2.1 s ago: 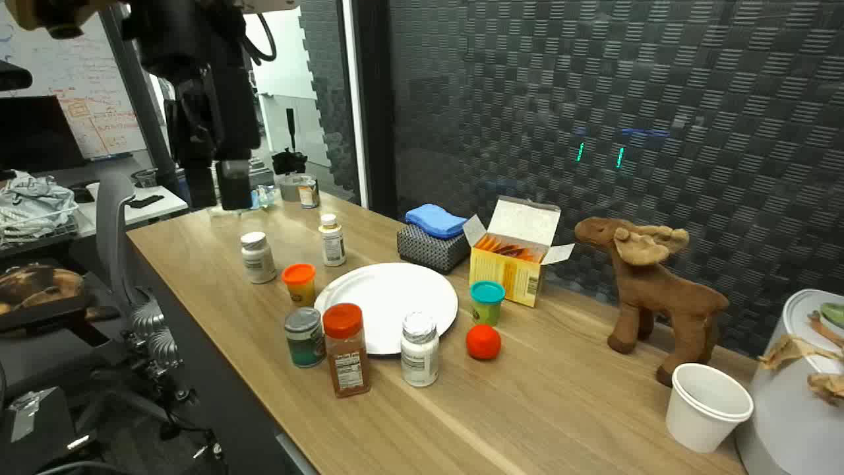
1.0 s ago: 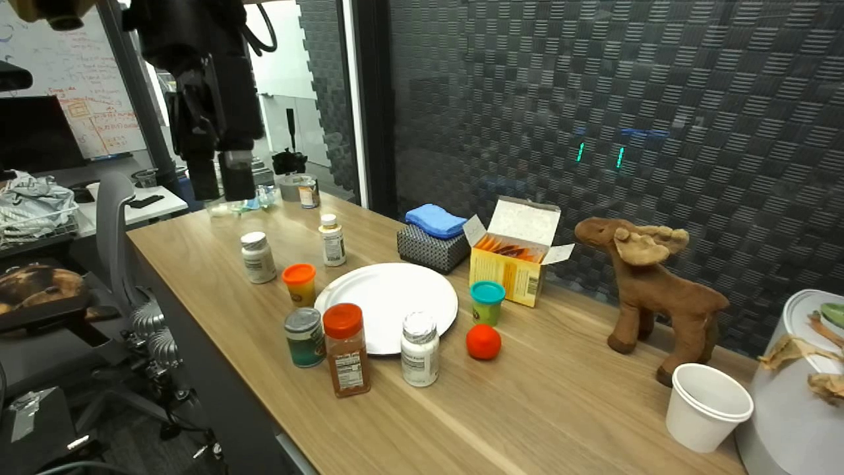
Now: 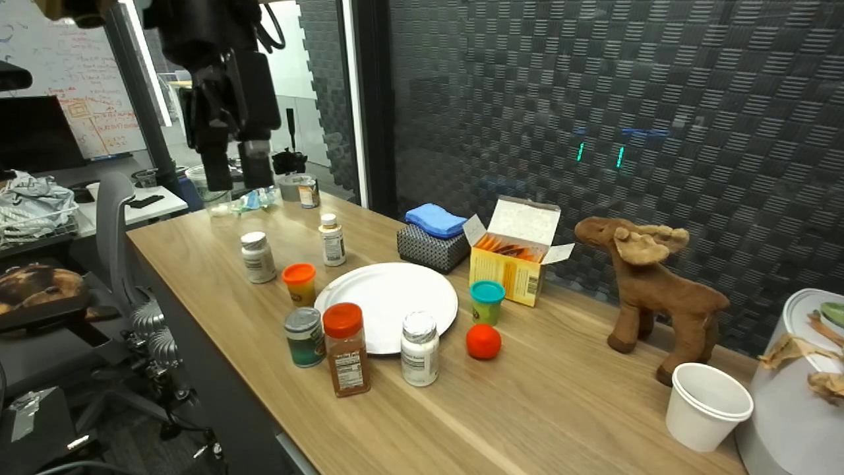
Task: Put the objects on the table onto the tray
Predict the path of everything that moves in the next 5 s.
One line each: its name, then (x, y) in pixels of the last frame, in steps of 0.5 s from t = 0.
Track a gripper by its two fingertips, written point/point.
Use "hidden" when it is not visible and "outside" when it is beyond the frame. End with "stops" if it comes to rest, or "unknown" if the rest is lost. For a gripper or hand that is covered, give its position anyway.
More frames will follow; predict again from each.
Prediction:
slim white bottle with green-trimmed label: (332, 241) (332, 241) (332, 241) (332, 241) (332, 241) (333, 241) (344, 236) (372, 232) (407, 252) (411, 267) (412, 268)
gripper: (262, 186)/(225, 190) (334, 169)/(293, 171) (355, 203)/(319, 197) (351, 198)/(317, 191) (349, 219)/(315, 210) (345, 228)/(322, 222) (341, 226)/(330, 223) (384, 208)/(373, 204) (413, 238)/(403, 234) (416, 253)/(407, 247) (428, 255)/(407, 240)

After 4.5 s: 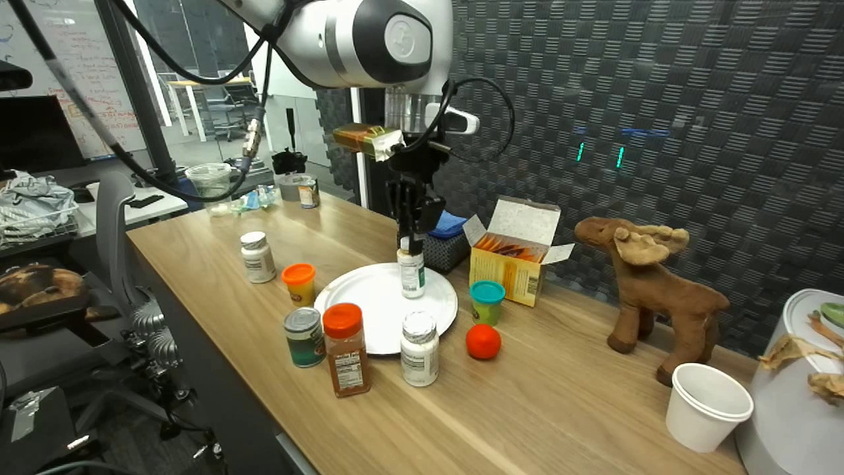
wide white pill bottle: (259, 257) (259, 257) (259, 257) (259, 257) (259, 257) (259, 257) (259, 257) (259, 257) (259, 257) (274, 247) (321, 226)
gripper: (416, 254)/(407, 248) (429, 254)/(407, 238) (400, 200)/(369, 192) (314, 203)/(281, 199) (275, 220)/(235, 214) (265, 233)/(222, 226) (265, 238)/(221, 231) (267, 242)/(223, 234) (267, 249)/(240, 244) (275, 243)/(254, 239) (331, 210)/(313, 207)

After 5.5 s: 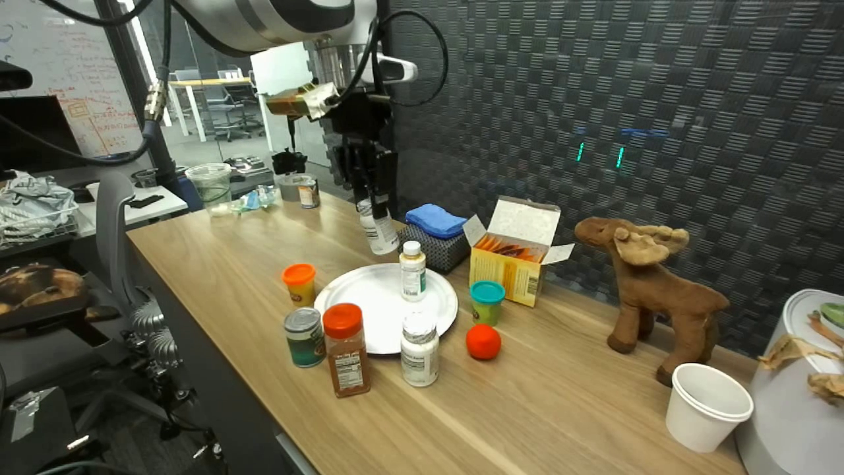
wide white pill bottle: (378, 227) (375, 243) (371, 257) (369, 268) stops
gripper: (381, 217)/(366, 211) (381, 235)/(366, 228) (375, 250)/(362, 241) (374, 261)/(360, 252) (381, 256)/(359, 242) (348, 224)/(323, 210) (305, 244)/(279, 232) (309, 269)/(280, 255) (311, 280)/(280, 265) (310, 285)/(288, 274) (310, 280)/(292, 271)

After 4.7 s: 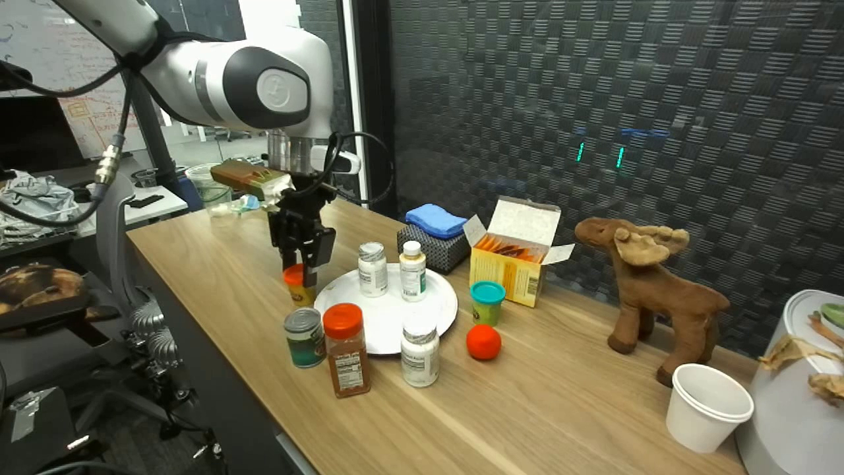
yellow tub with orange lid: (301, 285) (304, 275) (322, 277) (340, 291) (343, 293) stops
gripper: (310, 285)/(292, 276) (311, 270)/(293, 261) (331, 279)/(314, 268) (349, 296)/(333, 283) (352, 296)/(336, 283) (359, 289)/(333, 269) (335, 281)/(310, 258) (301, 296)/(291, 264) (283, 319)/(283, 283) (291, 336)/(294, 296) (302, 337)/(304, 297)

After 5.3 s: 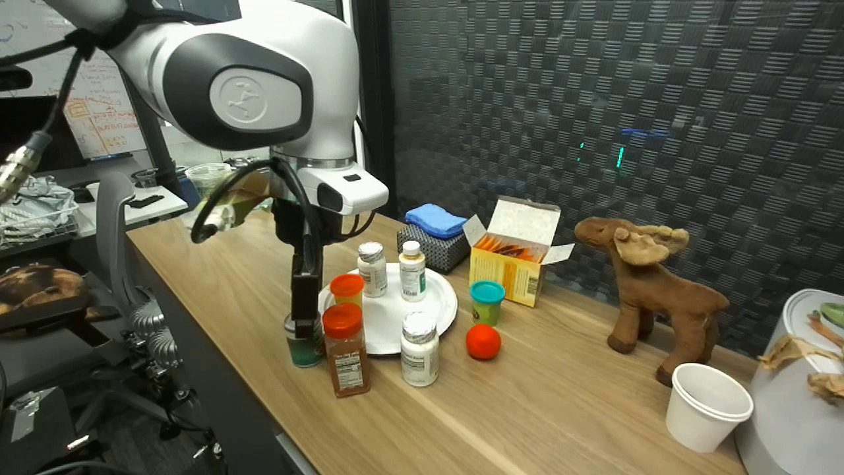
green tin can: (306, 338) (309, 318) (313, 297) (325, 282) (377, 284) (424, 286) (419, 286) stops
gripper: (305, 336)/(307, 299) (304, 334)/(305, 314) (303, 310)/(304, 291) (330, 276)/(329, 261) (405, 292)/(401, 276) (430, 289)/(427, 272) (422, 292)/(419, 275) (424, 297)/(420, 273) (449, 274)/(439, 244) (393, 254)/(388, 228) (341, 297)/(341, 262)

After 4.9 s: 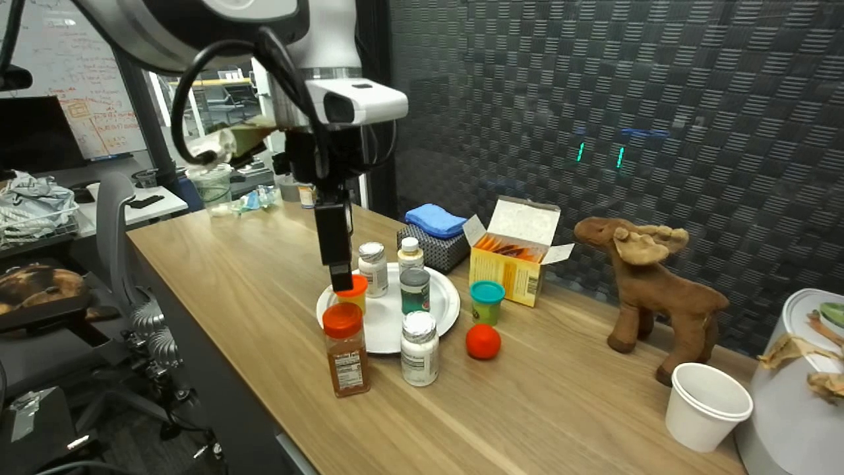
spice jar with red lid: (347, 351) (343, 351) (338, 350) (338, 350) (338, 350) (338, 350) (338, 350) (338, 350) (338, 349) (338, 349) (346, 297)
gripper: (346, 287)/(345, 254) (330, 327)/(332, 284) (340, 295)/(343, 248) (319, 307)/(324, 258) (319, 312)/(329, 264) (317, 312)/(326, 265) (314, 323)/(324, 275) (316, 343)/(329, 292) (330, 340)/(337, 312) (327, 339)/(338, 312) (334, 283)/(344, 260)

